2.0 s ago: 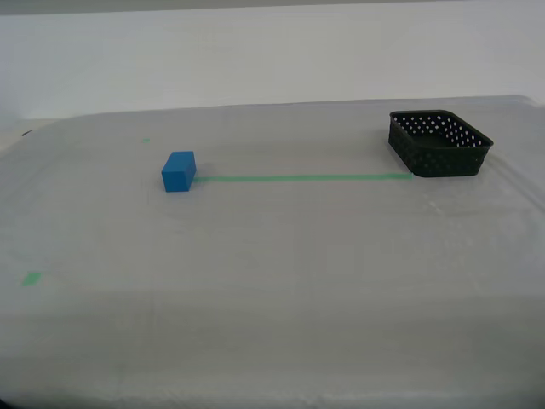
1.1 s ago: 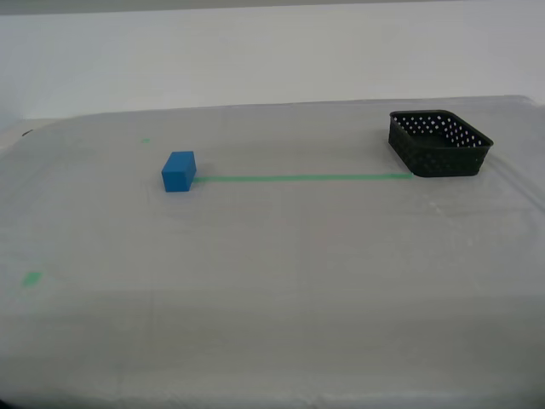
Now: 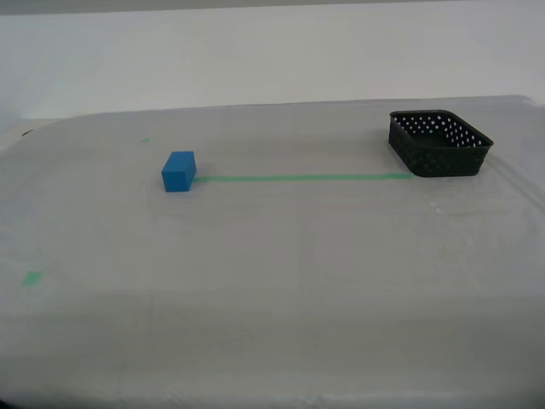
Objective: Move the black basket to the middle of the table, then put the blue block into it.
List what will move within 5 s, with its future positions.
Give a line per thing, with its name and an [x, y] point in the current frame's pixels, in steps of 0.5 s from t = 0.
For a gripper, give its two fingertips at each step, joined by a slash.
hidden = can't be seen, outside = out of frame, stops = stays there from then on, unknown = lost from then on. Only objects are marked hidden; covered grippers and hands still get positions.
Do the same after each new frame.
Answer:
right gripper: outside outside outside outside outside [524, 13]/[530, 14] [520, 14]/[525, 15] [513, 15]/[526, 15] [503, 17]/[537, 14] [493, 17]/[543, 14] [488, 19]/[543, 14]

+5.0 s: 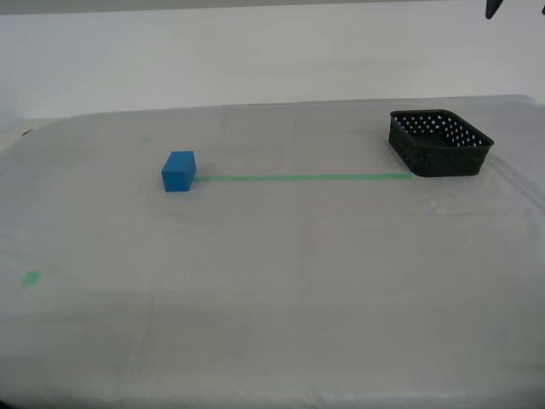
right gripper: [488, 19]/[543, 14] [489, 12]/[543, 5] [478, 35]/[531, 29] [463, 67]/[512, 63] [451, 103]/[495, 101] [442, 132]/[482, 130] [438, 146]/[477, 143] [443, 147]/[474, 144] [453, 147]/[467, 145] [458, 145]/[462, 145] [459, 137]/[463, 137]

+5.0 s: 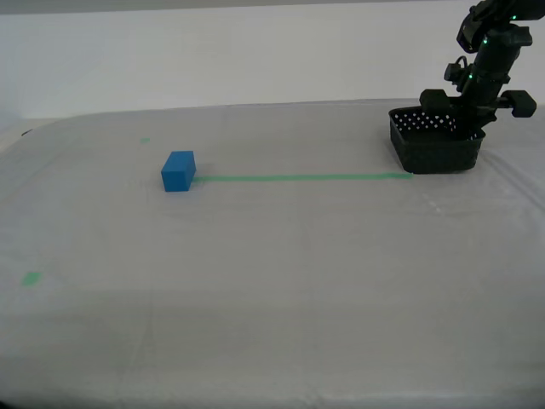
black perforated basket: [436, 139] [443, 109] [458, 57] [467, 31] [446, 12] [433, 1] hidden hidden hidden [300, 33] [295, 76]
right gripper: [458, 139]/[462, 139] [467, 107]/[471, 107] [483, 53]/[488, 53] [492, 23]/[498, 23] outside outside outside outside outside [346, 30]/[351, 30] [335, 74]/[340, 74]

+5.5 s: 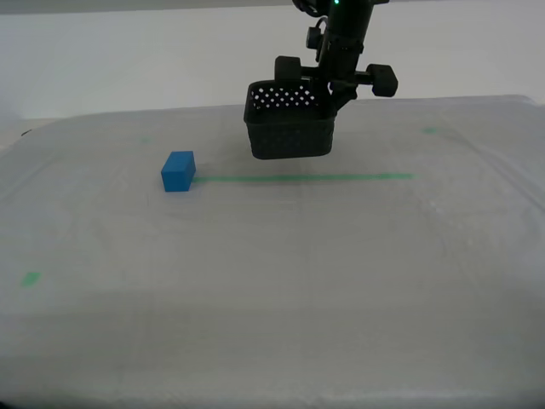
black perforated basket: [290, 118] [293, 147] [302, 159] stops
right gripper: [325, 117]/[330, 117] [327, 143]/[332, 143] [333, 161]/[338, 161] [328, 164]/[342, 165] [320, 164]/[346, 165] [313, 164]/[349, 165] [311, 144]/[353, 147] [325, 100]/[373, 99] [357, 25]/[413, 20] outside [461, 18]/[522, 12]

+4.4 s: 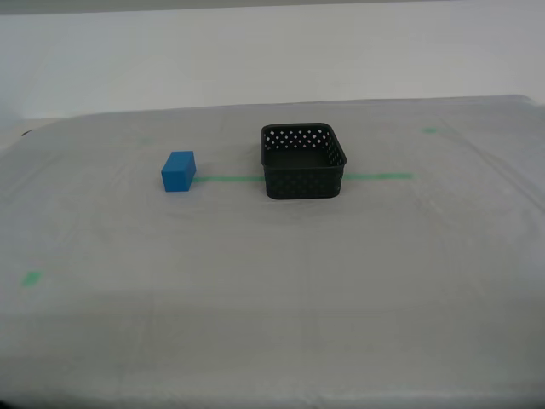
right gripper: outside [461, 9]/[523, 3] [461, 56]/[517, 53] [463, 80]/[516, 78] [462, 74]/[515, 72] stops

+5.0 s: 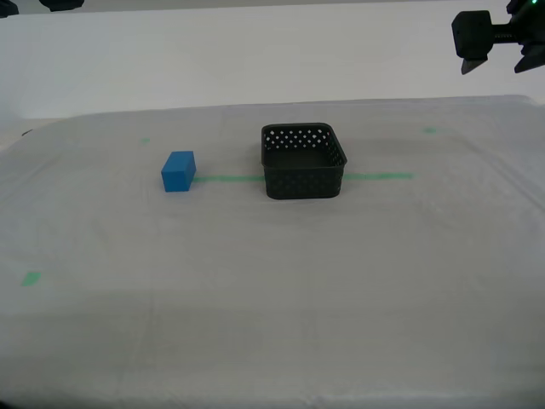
left gripper: [17, 12]/[82, 5] [10, 18]/[72, 10] [0, 13]/[54, 4] [39, 32]/[101, 23] [101, 74]/[158, 68] [135, 119]/[185, 115] [152, 152]/[199, 148] [162, 170]/[205, 165] [159, 170]/[203, 168] [162, 175]/[205, 172] [164, 179]/[207, 176]

